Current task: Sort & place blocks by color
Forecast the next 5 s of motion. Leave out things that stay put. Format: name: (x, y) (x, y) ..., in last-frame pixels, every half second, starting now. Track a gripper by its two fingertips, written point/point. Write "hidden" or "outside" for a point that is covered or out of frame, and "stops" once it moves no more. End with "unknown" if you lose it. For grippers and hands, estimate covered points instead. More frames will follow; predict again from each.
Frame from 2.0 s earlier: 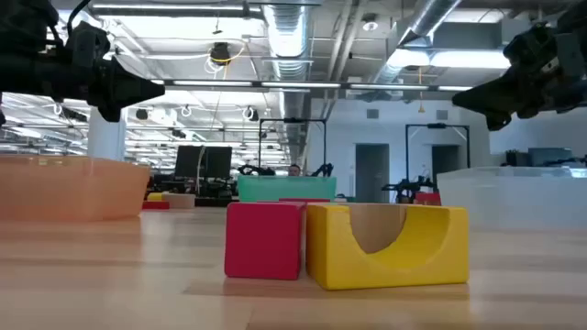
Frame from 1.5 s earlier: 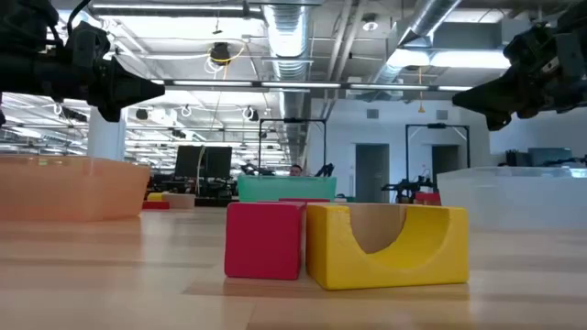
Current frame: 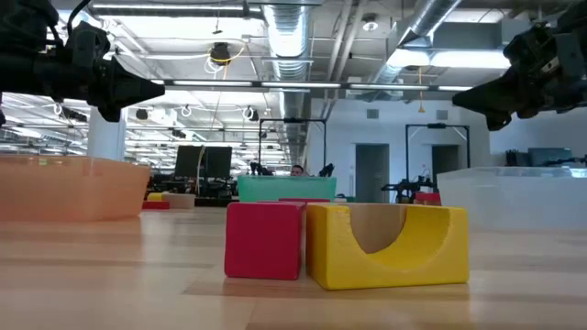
red rectangular block: (305, 204) (305, 204) (305, 204) (305, 204) (305, 204) (305, 204) (305, 204) (305, 204) (306, 203) (330, 200) (414, 208)
robot's left gripper: (165, 95)/(165, 95) (165, 92)/(165, 92) (165, 86)/(165, 86) (178, 44)/(178, 44) (231, 38)/(231, 37) (244, 46)/(246, 31) (208, 98)/(211, 80) (206, 100)/(208, 84) (206, 101)/(208, 84) (205, 101)/(208, 85) (209, 98)/(213, 85)
robot's right gripper: (454, 105)/(452, 108) (454, 105)/(452, 108) (452, 81)/(450, 84) (434, 32)/(433, 37) (372, 2)/(372, 7) (318, 35)/(319, 40) (293, 114)/(299, 122) (301, 184)/(304, 185) (302, 211)/(307, 210) (314, 161)/(316, 165) (456, 124)/(457, 129)

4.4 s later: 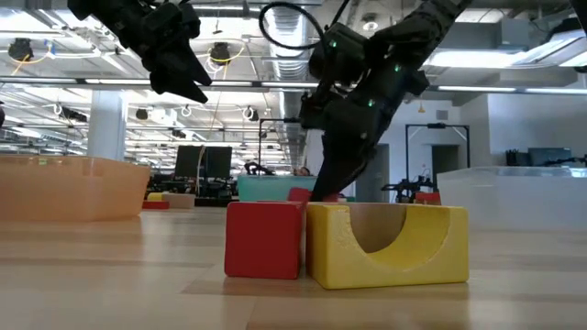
red rectangular block: (313, 198) (397, 206) (482, 214) (567, 223) (565, 222) stops
yellow cylinder block: hidden hidden hidden hidden hidden hidden hidden hidden hidden (322, 22) (308, 18)
robot's left gripper: (205, 101)/(208, 85) (207, 100)/(210, 87) (217, 90)/(222, 76) (216, 91)/(223, 77) (227, 80)/(235, 72) (242, 104)/(248, 94) (253, 88)/(259, 76) (253, 89)/(259, 72) (266, 61)/(267, 30) (259, 74)/(265, 37) (271, 3)/outside
robot's right gripper: (313, 192)/(315, 195) (423, 123)/(424, 127) (501, 147)/(506, 153) (506, 140)/(512, 152) outside outside outside outside (461, 64)/(464, 78) (329, 20)/(330, 31) outside/(288, 12)

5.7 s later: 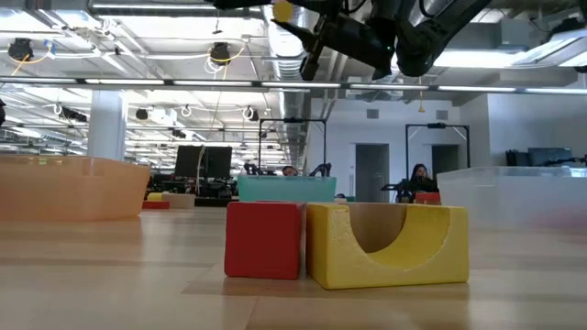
yellow cylinder block: (283, 10) (278, 9) (277, 11) (268, 9) (222, 19) (99, 89) (69, 114) hidden hidden hidden hidden
robot's left gripper: (269, 4)/outside (276, 10)/(276, 7) (283, 15)/(281, 10) (284, 11)/(283, 10) (232, 28)/(229, 12) (66, 101)/(93, 89) (51, 140)/(86, 141) (62, 176)/(101, 174) (47, 177)/(93, 175) (130, 113)/(133, 87) (35, 72)/outside
robot's right gripper: outside/(275, 11) outside/(271, 11) outside/(269, 12) outside/(269, 15) (287, 15)/(279, 44) (290, 23)/(283, 49) (290, 15)/(282, 43) (300, 6)/(287, 35) (302, 5)/(289, 34) outside/(285, 27) outside/(279, 15)

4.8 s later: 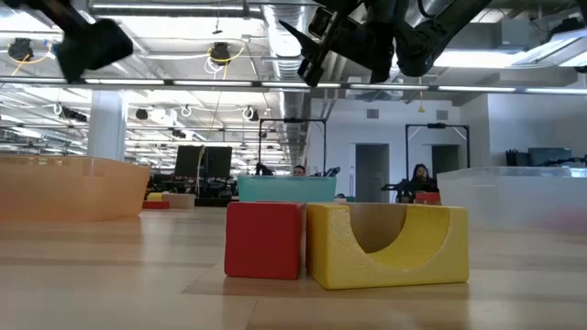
thin natural wood block: hidden hidden hidden hidden hidden hidden (227, 118) (255, 144) (278, 166) hidden hidden
robot's left gripper: (67, 79)/outside outside outside outside outside outside (199, 99)/(202, 96) (268, 154)/(272, 150) (287, 174)/(292, 171) (277, 173)/(292, 164) (254, 137)/(265, 130)
robot's right gripper: outside/(280, 19) outside/(281, 13) outside/(281, 15) outside/(281, 17) outside/(282, 14) outside/(283, 12) outside (345, 15)/(343, 42) (378, 82)/(385, 99) (387, 104)/(399, 116) (412, 135)/(429, 137)

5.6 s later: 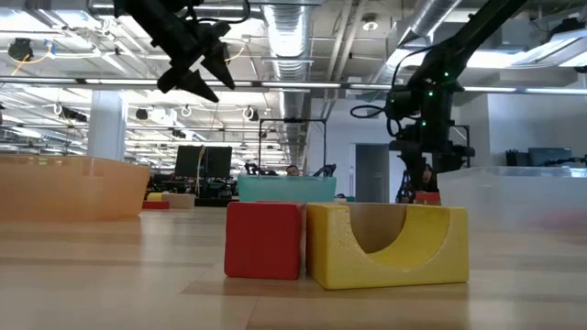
long flat red block: (432, 197) (432, 197) (430, 184) (445, 144) (511, 153) (511, 189) (492, 223) (497, 223) stops
robot's left gripper: (217, 101)/(232, 90) (217, 104)/(232, 93) (216, 104)/(231, 94) (192, 118)/(207, 112) (175, 124)/(190, 121) (170, 127)/(186, 125) (174, 171)/(198, 169) (167, 190)/(194, 191) (163, 189)/(190, 191) (163, 190)/(192, 192) (159, 204)/(188, 208)
robot's right gripper: (412, 190)/(440, 191) (411, 204)/(435, 204) (420, 188)/(429, 189) (422, 136)/(429, 140) (492, 173)/(496, 175) (501, 185)/(509, 188) (518, 178)/(526, 189) (532, 177)/(534, 188) (533, 177)/(533, 189) (530, 177)/(530, 188) (519, 175)/(520, 188)

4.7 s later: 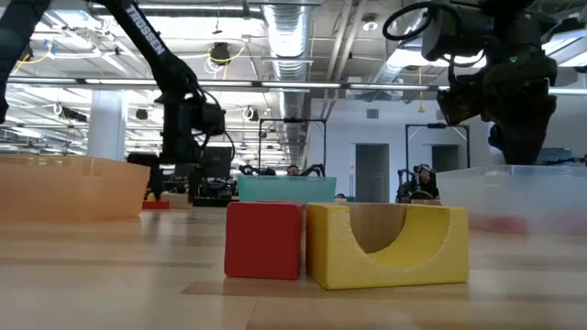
thick natural wood block: (179, 201) (179, 201) (184, 195) (191, 186) (273, 143) (298, 147) (294, 146) hidden hidden hidden hidden
robot's left gripper: (159, 200)/(188, 202) (162, 203)/(190, 207) (167, 204)/(192, 206) (184, 189)/(207, 188) (270, 153)/(289, 138) (292, 156)/(312, 141) (290, 156)/(310, 138) (291, 154)/(312, 136) (271, 156)/(288, 141) (195, 151)/(200, 151) (158, 176)/(153, 180)
robot's right gripper: (519, 175)/(520, 188) (519, 175)/(519, 188) (517, 174)/(518, 188) (517, 174)/(518, 188) (513, 174)/(515, 188) (513, 173)/(515, 188) (513, 173)/(515, 188) (508, 172)/(509, 187) (508, 171)/(509, 186) (459, 118)/(462, 137) (435, 85)/(437, 110)

